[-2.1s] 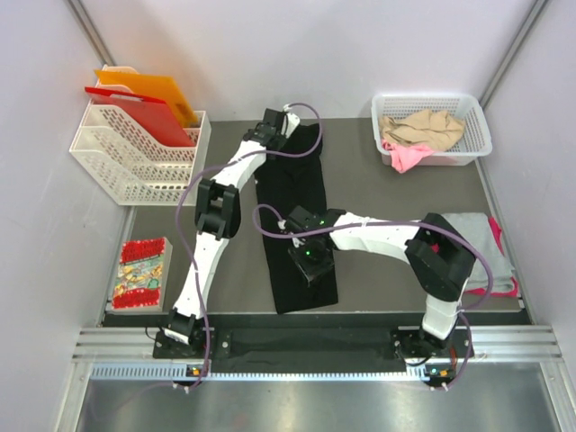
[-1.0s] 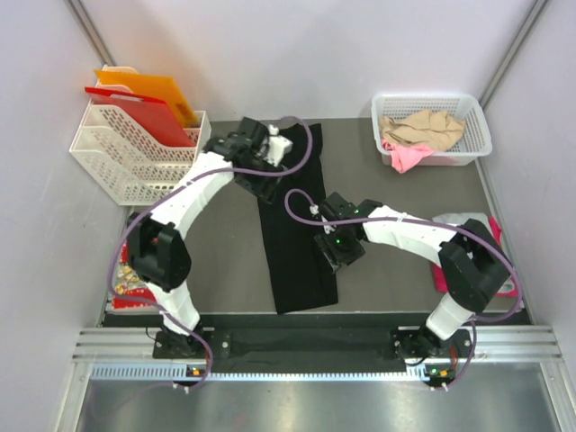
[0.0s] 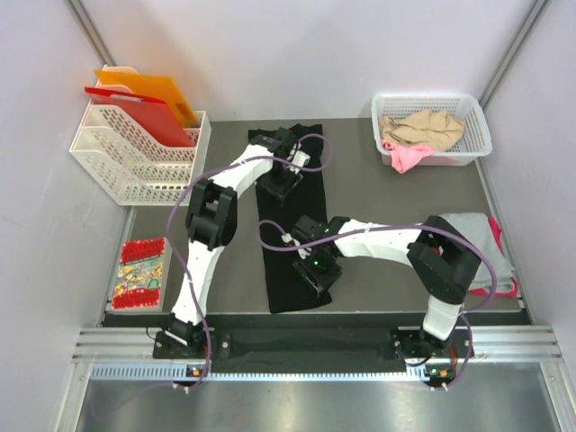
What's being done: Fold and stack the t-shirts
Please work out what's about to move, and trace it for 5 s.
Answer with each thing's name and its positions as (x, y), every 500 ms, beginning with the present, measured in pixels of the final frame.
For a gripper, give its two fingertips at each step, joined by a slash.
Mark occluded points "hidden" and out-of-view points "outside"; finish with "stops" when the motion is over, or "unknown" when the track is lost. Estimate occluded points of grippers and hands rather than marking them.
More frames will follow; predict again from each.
robot's left gripper: (271, 198)/(282, 206) (246, 198)/(258, 206) (214, 171)/(233, 181) (161, 212)/(187, 222) (138, 227)/(169, 237) (137, 219)/(169, 228) (136, 216)/(168, 224) (135, 213)/(166, 221) (136, 208)/(167, 216) (133, 206)/(164, 214) (131, 207)/(163, 215)
robot's right gripper: (316, 295)/(324, 289) (309, 298)/(319, 287) (300, 273)/(312, 261) (271, 292)/(279, 277) (262, 296)/(270, 283) (264, 304)/(272, 292) (253, 307)/(261, 294) (277, 292)/(286, 273) (278, 314)/(283, 295) (282, 315)/(286, 297) (283, 310)/(285, 299)

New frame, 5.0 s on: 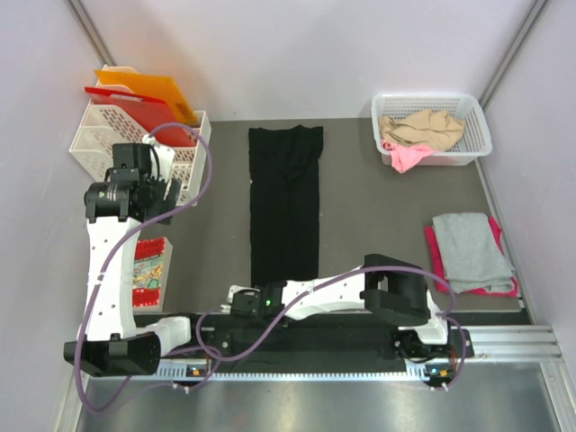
black t-shirt with blue and white flower print: (285, 216) (285, 219) (285, 221) (284, 225) (282, 231) (283, 219) stops
robot's left gripper: (131, 207)/(163, 215) (130, 206)/(162, 214) (130, 205)/(162, 214) (129, 205)/(161, 214) (125, 199)/(158, 209) (126, 196)/(158, 206) (131, 196)/(163, 205) (135, 200)/(166, 210) (143, 203)/(173, 212) stops
robot's right gripper: (283, 310)/(285, 299) (283, 311)/(286, 301) (277, 308)/(277, 307) (280, 316)/(281, 316) (269, 312)/(269, 312) (279, 239)/(279, 239) (280, 223)/(281, 223) (276, 219)/(276, 219) (280, 213)/(294, 199) (283, 221)/(297, 207) (253, 234)/(263, 221)

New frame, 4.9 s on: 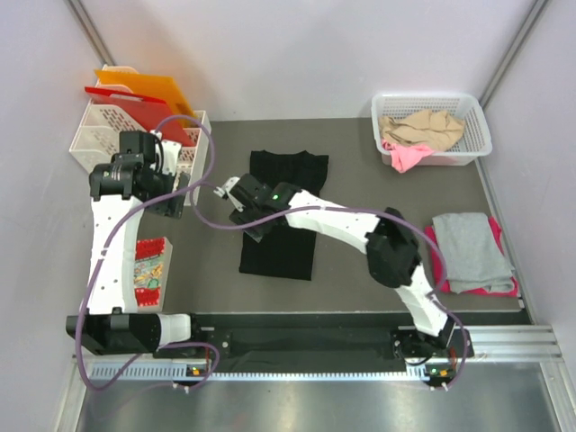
robot's left gripper: (146, 207)/(177, 214) (139, 210)/(171, 217) (144, 211)/(175, 217) (152, 219)/(183, 225) (155, 222)/(185, 232) (170, 227)/(197, 241) (184, 233)/(208, 248) (167, 229)/(195, 247) (152, 225)/(187, 242) (148, 234)/(184, 243) (156, 229)/(190, 236)
robot's right gripper: (256, 233)/(266, 219) (247, 250)/(257, 239) (251, 237)/(261, 227) (268, 280)/(277, 270) (262, 255)/(271, 251) (255, 260)/(262, 260) (249, 233)/(254, 234) (249, 223)/(254, 226) (257, 238)/(278, 219) (293, 285)/(308, 256) (269, 299)/(279, 271)

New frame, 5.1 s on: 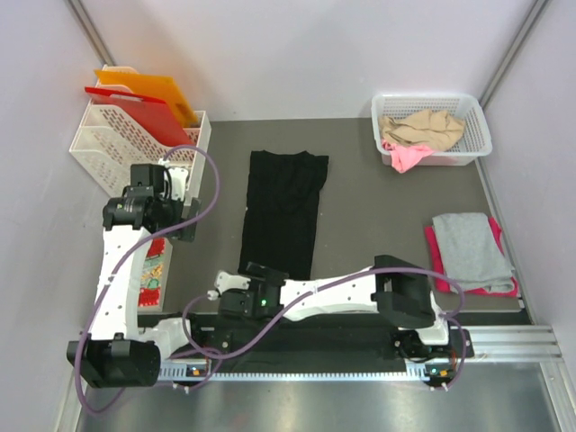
black t-shirt with blue and white flower print: (283, 215) (283, 215) (283, 214) (283, 214) (282, 236) (281, 257) (280, 261) (279, 253) (280, 247) (281, 239) (281, 234)
robot's left gripper: (156, 228)/(190, 235) (154, 222)/(189, 229) (150, 218)/(185, 226) (147, 217)/(183, 226) (145, 217)/(181, 226) (147, 219)/(182, 230) (144, 217)/(180, 229) (144, 219)/(179, 231) (145, 219)/(180, 232) (146, 220)/(181, 233) (149, 227)/(183, 240)
robot's right gripper: (267, 301)/(277, 273) (270, 286)/(280, 261) (271, 272)/(281, 253) (271, 273)/(278, 260) (273, 274)/(274, 272) (275, 328)/(276, 325) (269, 294)/(270, 292) (274, 244)/(276, 241) (277, 223)/(278, 221) (283, 215)/(285, 213) (281, 213)/(296, 201)

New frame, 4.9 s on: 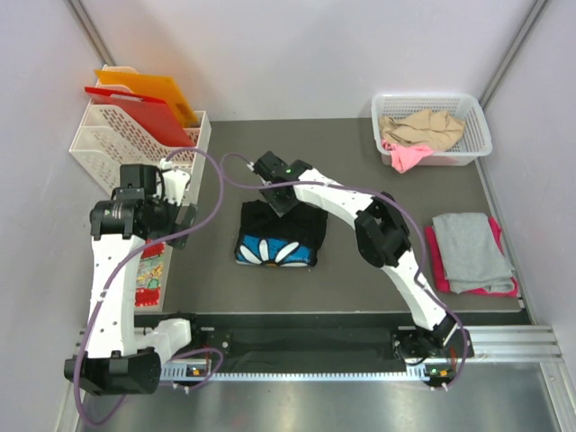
robot's right gripper: (283, 212)/(292, 205) (278, 194)/(303, 178) (264, 243)/(287, 238) (260, 265)/(281, 267) (259, 264)/(281, 261) (241, 258)/(260, 260) (234, 240)/(251, 244) (238, 217)/(250, 229) (246, 203)/(255, 217) (274, 251)/(285, 260) (275, 255)/(289, 263)

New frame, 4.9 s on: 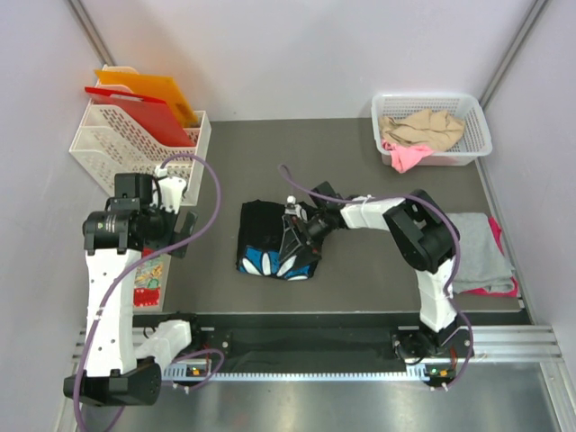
black t-shirt with blue and white flower print: (281, 240) (281, 240) (282, 240) (282, 240) (282, 240) (280, 240) (276, 241) (272, 244) (276, 241) (329, 228) (385, 214)
robot's left gripper: (149, 236)/(184, 247) (145, 234)/(181, 246) (166, 217)/(196, 232) (236, 233)/(253, 254) (255, 244)/(271, 263) (245, 240)/(261, 259) (239, 236)/(257, 255) (239, 219)/(258, 239) (220, 209)/(243, 231) (170, 195)/(200, 215) (171, 201)/(200, 221)
robot's right gripper: (278, 261)/(292, 269) (256, 223)/(268, 230) (277, 203)/(287, 217) (302, 184)/(313, 198) (303, 195)/(316, 206) (289, 214)/(301, 223) (281, 226)/(293, 236) (278, 228)/(289, 237) (286, 237)/(287, 238) (338, 192)/(340, 193) (399, 207)/(402, 208)

